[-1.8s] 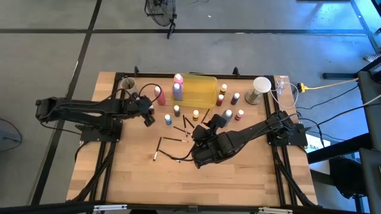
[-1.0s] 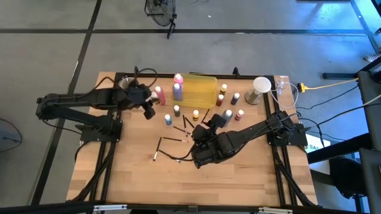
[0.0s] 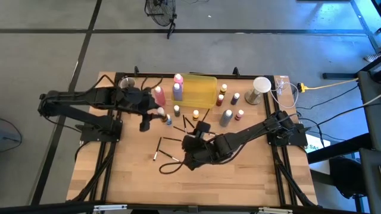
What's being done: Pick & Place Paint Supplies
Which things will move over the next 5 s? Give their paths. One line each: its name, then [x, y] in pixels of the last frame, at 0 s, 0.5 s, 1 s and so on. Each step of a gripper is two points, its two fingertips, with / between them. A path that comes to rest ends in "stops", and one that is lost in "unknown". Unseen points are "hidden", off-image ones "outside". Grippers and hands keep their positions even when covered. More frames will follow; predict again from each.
small brown paint bottle with white cap: [163, 115] [167, 126] [170, 132] [170, 132] [170, 133] [172, 133] [173, 136] [173, 139] [171, 141] stops
robot's left gripper: [164, 111]/[163, 117] [170, 126]/[169, 133] [172, 127]/[171, 134] [173, 128]/[172, 134] [173, 128]/[172, 134] [174, 125]/[172, 135] [158, 107]/[159, 117] [155, 112]/[154, 121] [160, 124]/[159, 133] [162, 125]/[161, 134] [163, 125]/[162, 133]
robot's right gripper: [184, 143]/[187, 133] [176, 145]/[178, 134] [174, 137]/[177, 127] [170, 139]/[172, 129] [171, 137]/[173, 131] [171, 137]/[173, 132] [173, 137]/[175, 131] [173, 138]/[175, 133] [170, 141]/[172, 135] stops

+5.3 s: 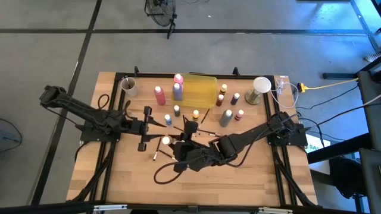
small brown paint bottle with white cap: [168, 141] [168, 141] [168, 139] [167, 139] [167, 138] [166, 137] stops
robot's left gripper: [167, 127]/[166, 135] [167, 132]/[166, 139] [168, 132]/[166, 140] [170, 131]/[167, 144] [173, 131]/[170, 144] [172, 130]/[170, 143] [173, 130]/[171, 143] [174, 129]/[172, 142] [173, 127]/[173, 139] [175, 128]/[174, 138] [175, 130]/[175, 136]

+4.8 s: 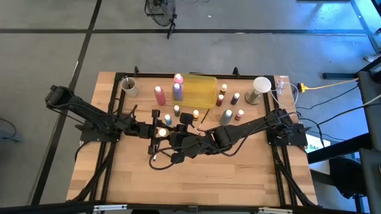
small brown paint bottle with white cap: [165, 134] [165, 135] [168, 133] [168, 134] [169, 135] [170, 136] [179, 133] [191, 130] [195, 124] [186, 113] [177, 102]
robot's left gripper: [175, 129]/[174, 136] [175, 130]/[175, 136] [176, 129]/[176, 135] [176, 129]/[176, 135] [176, 129]/[176, 136] [176, 128]/[176, 136] [175, 120]/[176, 131] [175, 122]/[175, 132] [168, 119]/[169, 130] [155, 113]/[156, 124] [148, 108]/[149, 119]
robot's right gripper: [164, 136]/[166, 130] [164, 141]/[166, 131] [165, 141]/[168, 127] [163, 142]/[165, 128] [163, 137]/[164, 131] [164, 137]/[165, 132] [176, 132]/[178, 127] [184, 129]/[186, 125] [208, 121]/[211, 116] [217, 111]/[220, 106] [174, 103]/[174, 98]

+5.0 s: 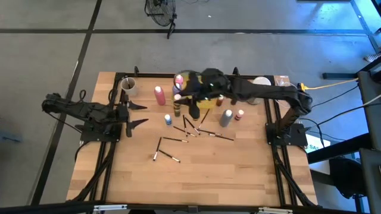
small brown paint bottle with white cap: [177, 102] [182, 90] [187, 78] [189, 78] hidden hidden hidden hidden hidden hidden hidden
robot's left gripper: [148, 108]/[149, 119] [144, 107]/[145, 118] [139, 105]/[139, 116] stops
robot's right gripper: [174, 103]/[174, 98] [182, 78]/[185, 74] [185, 74]/[188, 71] [188, 75]/[192, 73] [189, 77]/[193, 75] [189, 77]/[193, 75] [191, 72]/[195, 71] [192, 73]/[196, 72] stops

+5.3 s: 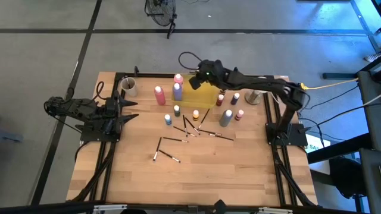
small brown paint bottle with white cap: hidden hidden hidden [202, 80] [202, 81] [201, 85] [201, 88] stops
robot's right gripper: [196, 71]/[199, 69] [201, 71]/[205, 68] [199, 75]/[203, 72] [200, 78]/[203, 75] [200, 79]/[203, 76] [196, 83]/[199, 80] [198, 86]/[201, 83] [198, 89]/[200, 86] [197, 88]/[199, 85] stops

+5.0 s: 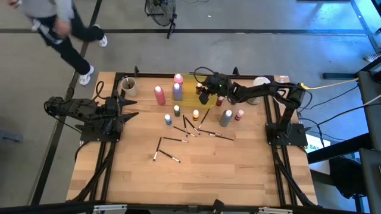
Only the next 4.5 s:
robot's right gripper: [196, 87]/[198, 84] [196, 89]/[198, 86] [197, 90]/[199, 87] [198, 90]/[200, 87] [199, 91]/[201, 88] [199, 92]/[201, 88] [198, 94]/[202, 89] [200, 91]/[204, 85] [209, 94]/[213, 88] [215, 108]/[218, 100]

